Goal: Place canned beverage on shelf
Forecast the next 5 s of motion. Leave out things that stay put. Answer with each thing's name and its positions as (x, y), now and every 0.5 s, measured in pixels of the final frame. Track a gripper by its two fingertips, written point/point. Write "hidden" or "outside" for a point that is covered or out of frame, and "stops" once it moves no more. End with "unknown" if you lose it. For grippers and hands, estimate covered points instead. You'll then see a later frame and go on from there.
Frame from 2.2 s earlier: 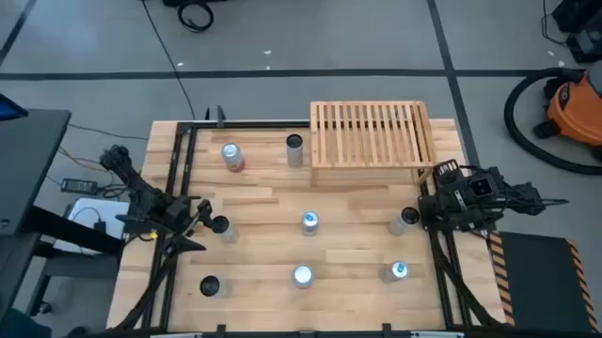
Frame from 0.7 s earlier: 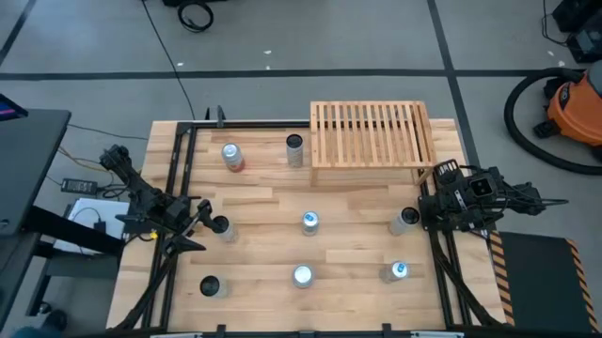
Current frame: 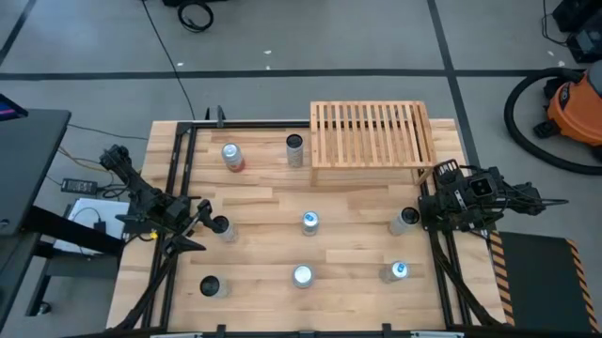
robot's left gripper: (221, 231)/(206, 249) (221, 231)/(206, 249) (222, 226)/(209, 246) (224, 219)/(214, 240) stops
robot's right gripper: (464, 215)/(451, 189) (464, 215)/(451, 189) (464, 215)/(451, 189) (464, 215)/(451, 189) (464, 215)/(451, 189) (464, 215)/(451, 189) (459, 216)/(446, 190) (442, 216)/(430, 187) (423, 196)/(413, 166) (398, 181)/(395, 157) (400, 179)/(396, 155)

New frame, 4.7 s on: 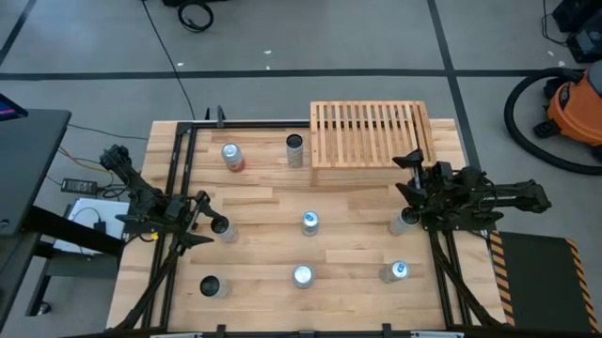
robot's right gripper: (396, 182)/(392, 158) (406, 176)/(400, 152) (402, 180)/(398, 153) (391, 181)/(390, 154) (392, 185)/(391, 158) (397, 197)/(391, 171) (401, 211)/(393, 185) (410, 216)/(398, 191) (416, 224)/(399, 201) (411, 224)/(395, 200) (415, 223)/(402, 200)

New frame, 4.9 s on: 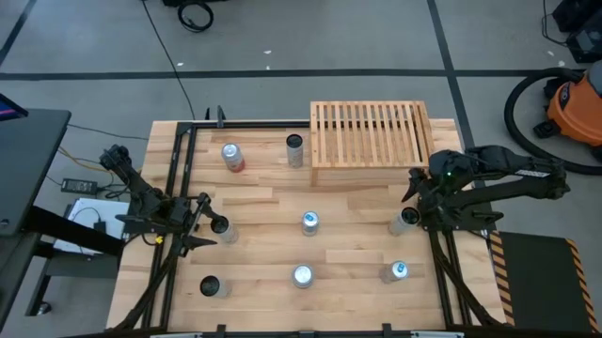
silver can with black top: (404, 221) (404, 221) (404, 221) (404, 221) (403, 220) (402, 220) (401, 219) (396, 211) (392, 190) (385, 161) (382, 135)
robot's right gripper: (417, 225)/(403, 203) (415, 225)/(403, 203) (414, 227)/(402, 205) (413, 230)/(401, 208) (410, 229)/(400, 208) (408, 227)/(402, 209) (405, 225)/(401, 209) (401, 218)/(398, 202) (395, 199)/(394, 181) (385, 167)/(390, 150) (379, 136)/(387, 121)

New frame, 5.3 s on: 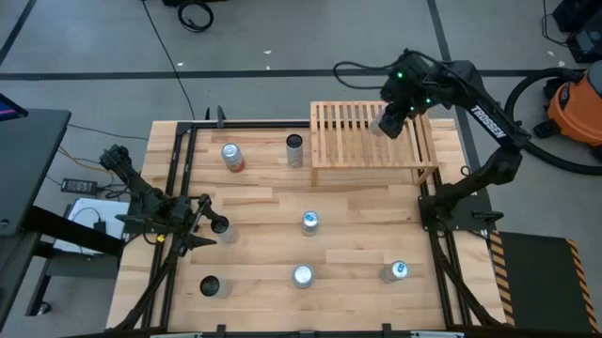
silver can with black top: (385, 121) (397, 111) (404, 108) (406, 113) stops
robot's right gripper: (382, 123)/(393, 110) (393, 109)/(408, 101) (402, 102)/(418, 96) (402, 109)/(418, 103) (401, 109)/(418, 103) (401, 110)/(418, 103) (400, 111)/(420, 103) (400, 110)/(420, 103) (401, 110)/(421, 102) (403, 108)/(424, 101) (403, 105)/(425, 99)

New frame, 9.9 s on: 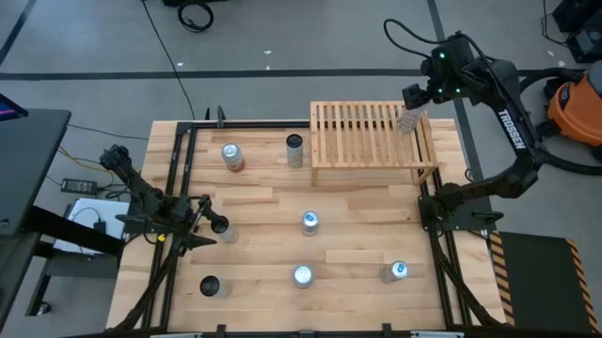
robot's right gripper: (408, 97)/(426, 91) (400, 91)/(417, 84) (412, 91)/(431, 83) (433, 100)/(452, 95) (414, 112)/(432, 109) (409, 117)/(425, 113) (401, 126)/(416, 119) (398, 129)/(412, 122) (402, 127)/(417, 117) (408, 123)/(427, 113) (408, 113)/(430, 103)

